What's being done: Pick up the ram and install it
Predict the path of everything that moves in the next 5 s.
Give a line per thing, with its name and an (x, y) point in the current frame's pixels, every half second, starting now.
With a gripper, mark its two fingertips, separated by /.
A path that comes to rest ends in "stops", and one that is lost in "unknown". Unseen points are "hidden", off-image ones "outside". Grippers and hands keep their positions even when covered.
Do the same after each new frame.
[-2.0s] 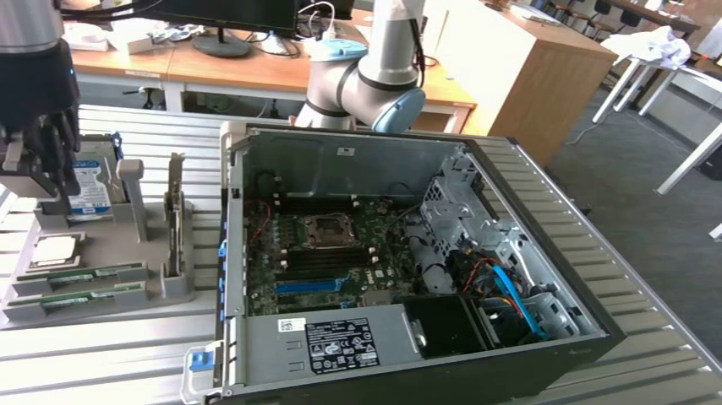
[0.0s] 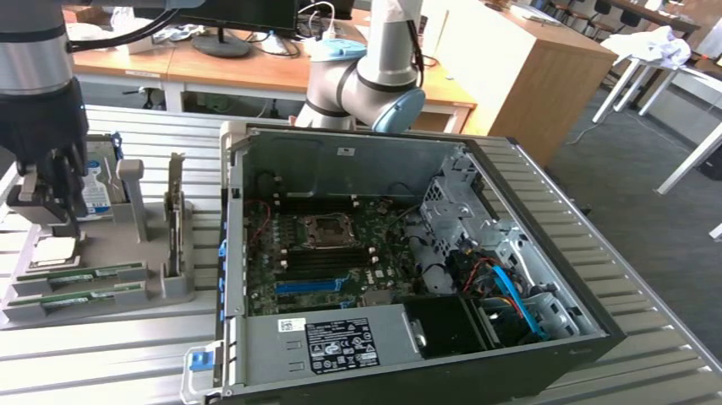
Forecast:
gripper: (76, 217)/(69, 234) (78, 221)/(71, 238) (80, 227)/(73, 243) (82, 232)/(75, 248) (83, 236)/(77, 253) (85, 241)/(79, 258) (86, 243)/(80, 260) (86, 244)/(80, 261) (84, 247)/(78, 264) (82, 252)/(76, 270) (80, 257)/(74, 275)

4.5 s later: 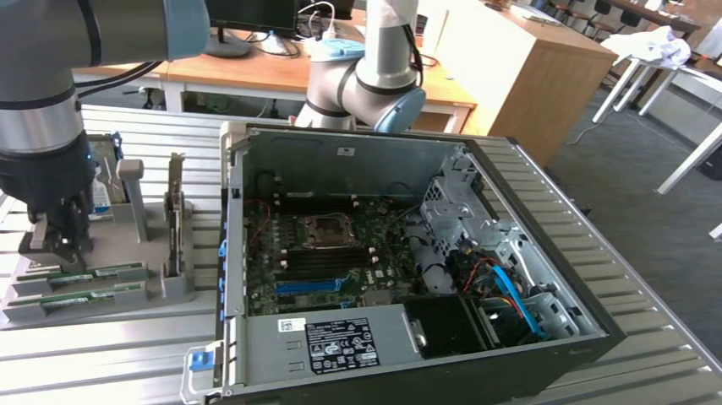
gripper: (82, 252)/(76, 270) (80, 257)/(74, 275) (79, 258)/(73, 277) (80, 259)/(73, 277) (81, 263)/(75, 282) (82, 265)/(75, 283) (81, 267)/(74, 285) (81, 270)/(75, 289) (83, 274)/(76, 292) (84, 277)/(78, 296) (85, 280)/(79, 299)

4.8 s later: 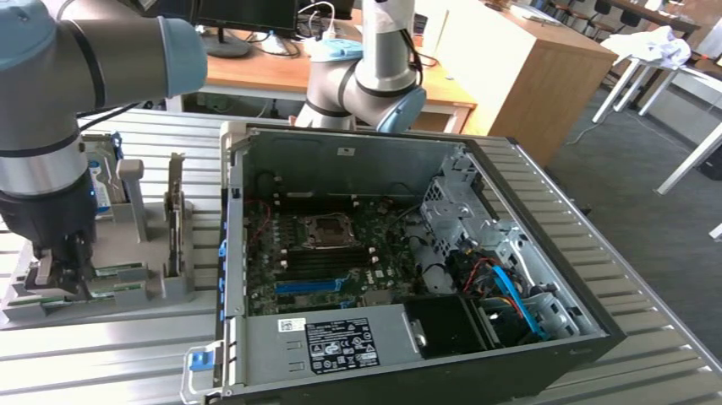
gripper: (85, 279)/(79, 298) (86, 282)/(80, 300) (86, 282)/(80, 301) (91, 282)/(86, 301) (97, 282)/(91, 301) stops

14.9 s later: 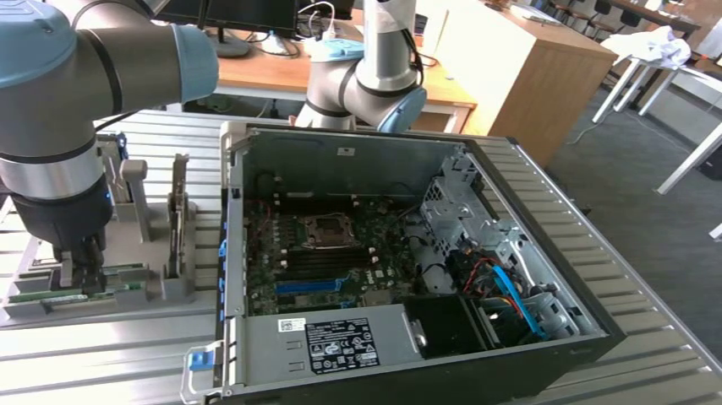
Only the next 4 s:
green RAM stick: (77, 297) (77, 296) (76, 295) (75, 292) (73, 289) (72, 286) (70, 282) (69, 277) (67, 272)
gripper: (95, 288)/(95, 290) (95, 288)/(95, 289) (95, 286)/(94, 288) (94, 284)/(93, 286) (93, 281)/(92, 283) (91, 278)/(91, 279) (90, 273)/(89, 275) (88, 269)/(88, 270) (87, 264)/(86, 266)

